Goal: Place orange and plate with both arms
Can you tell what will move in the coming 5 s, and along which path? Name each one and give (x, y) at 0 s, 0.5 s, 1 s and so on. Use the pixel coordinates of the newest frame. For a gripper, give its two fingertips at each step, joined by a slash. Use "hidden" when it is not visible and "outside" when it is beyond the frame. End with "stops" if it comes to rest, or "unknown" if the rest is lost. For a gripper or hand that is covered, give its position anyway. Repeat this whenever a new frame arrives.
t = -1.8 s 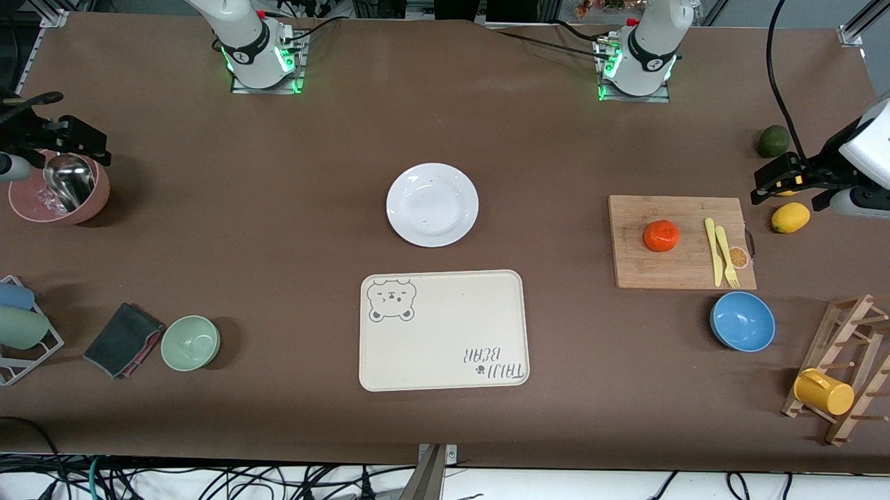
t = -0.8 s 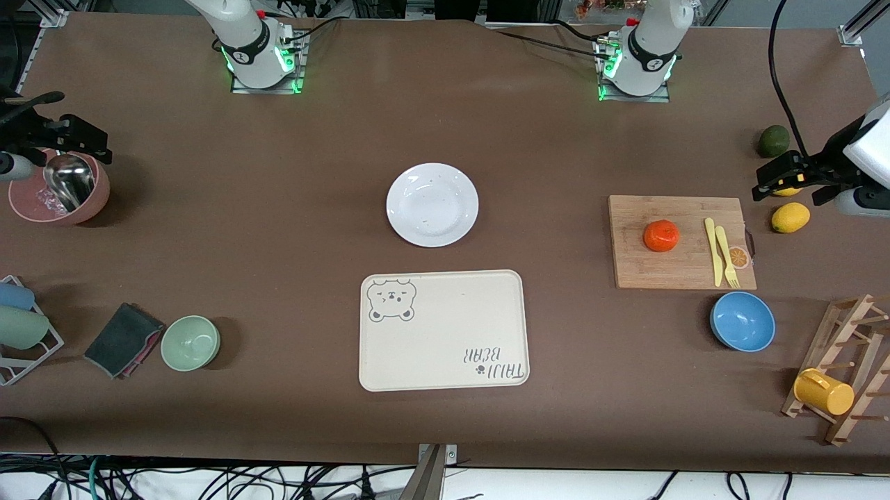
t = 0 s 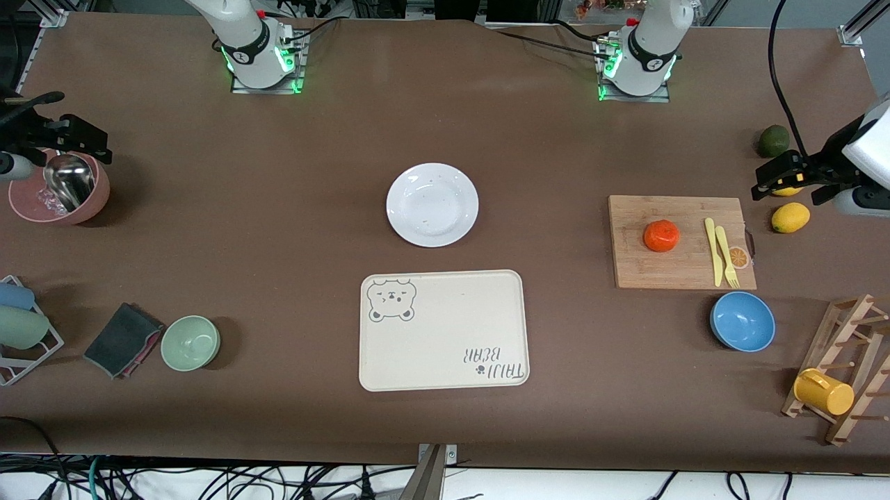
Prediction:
orange: (662, 236) (662, 236) (662, 236) (662, 236) (662, 236) (662, 236) (661, 236) (659, 236) (591, 229) (521, 223) hidden
robot's left gripper: (756, 194)/(811, 198) (755, 194)/(810, 198) (752, 193)/(808, 198) (754, 196)/(810, 200) (691, 238)/(735, 242) (669, 255)/(708, 257) (656, 244)/(693, 245) (646, 241)/(681, 241) (634, 248)/(660, 247) (526, 245)/(552, 240) (428, 212)/(454, 208)

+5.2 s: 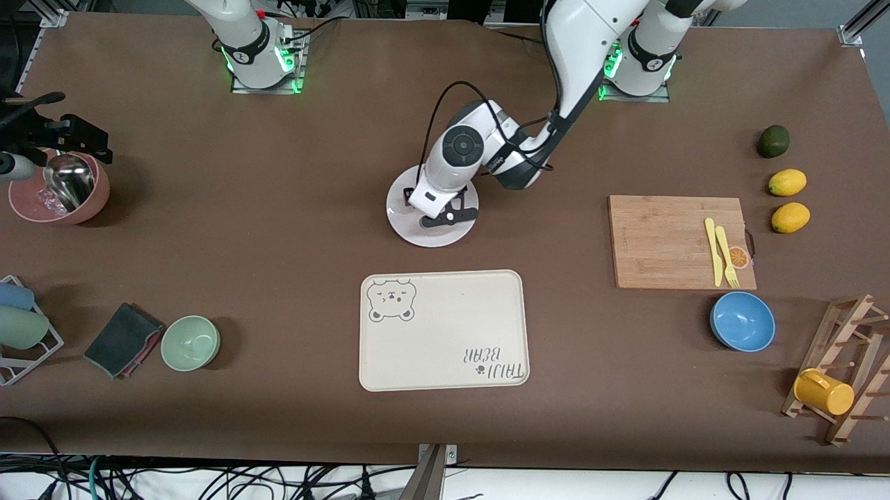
robot's left gripper: (415, 203)/(440, 199) (413, 211)/(446, 205) (444, 237)/(478, 225) (520, 266)/(556, 247) (616, 291)/(655, 276) (687, 267)/(732, 260) (736, 230)/(789, 235) (736, 189)/(790, 195) (736, 191)/(790, 196) (746, 200)/(802, 204) (737, 204)/(792, 208)
robot's right gripper: (47, 160)/(107, 158) (47, 160)/(107, 158) (47, 160)/(107, 158) (46, 161)/(106, 158) (57, 171)/(114, 169) (85, 186)/(137, 181) (150, 191)/(190, 182) (247, 212)/(272, 202) (318, 211)/(341, 202) (365, 218)/(386, 213) (380, 215)/(400, 210)

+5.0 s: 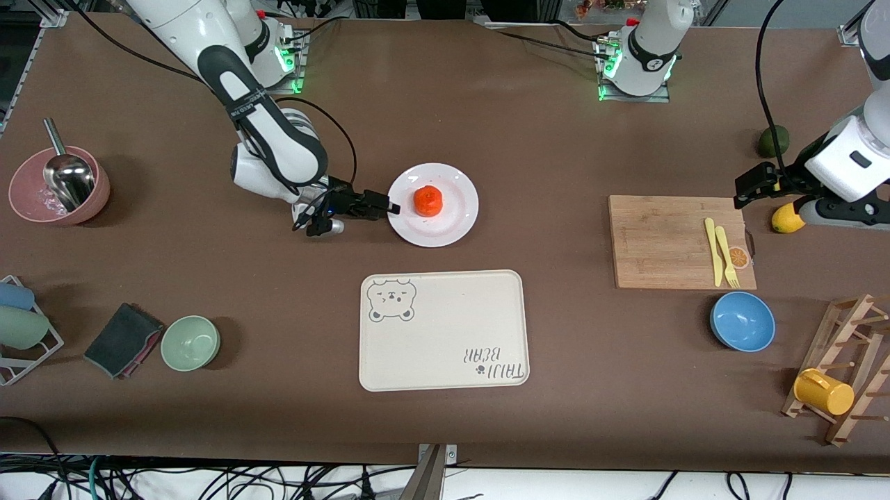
orange: (428, 201) (428, 201) (431, 203) (435, 212) (441, 234) (441, 283) (439, 320) stops
white plate: (432, 204) (433, 204) (436, 205) (441, 211) (444, 228) (442, 274) (440, 310) (440, 318) stops
robot's left gripper: (738, 203)/(793, 208) (741, 209)/(796, 213) (772, 191)/(831, 194) (768, 192)/(826, 196) (763, 188)/(820, 192) stops
robot's right gripper: (380, 216)/(399, 210) (392, 210)/(410, 206) (401, 210)/(407, 209) (406, 211)/(408, 211) (408, 220)/(409, 220) (405, 269)/(406, 269) (400, 312)/(401, 312) (403, 314)/(404, 313) (391, 317)/(406, 313) (346, 321)/(369, 305) (249, 284)/(277, 261)

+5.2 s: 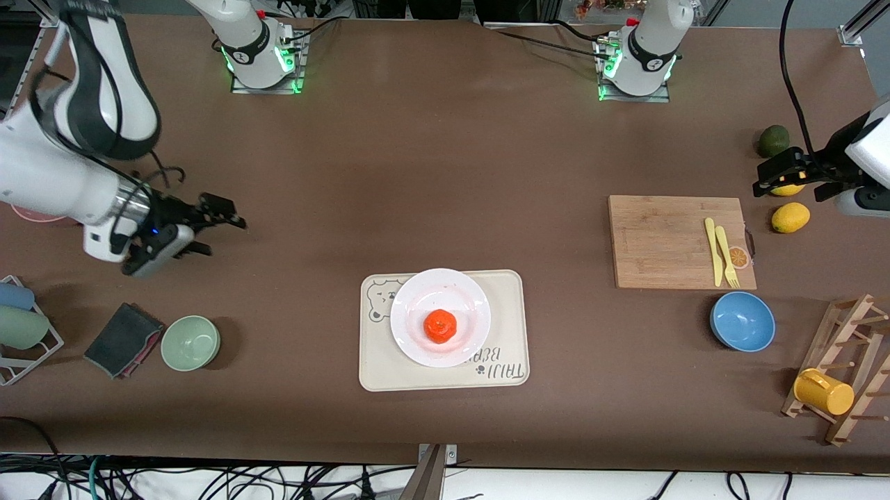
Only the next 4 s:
robot's right gripper: (212, 251)/(244, 227) (109, 197)/(157, 179) (90, 171)/(146, 163) (89, 167)/(145, 163) (82, 167)/(138, 164) (69, 166)/(127, 163) stops

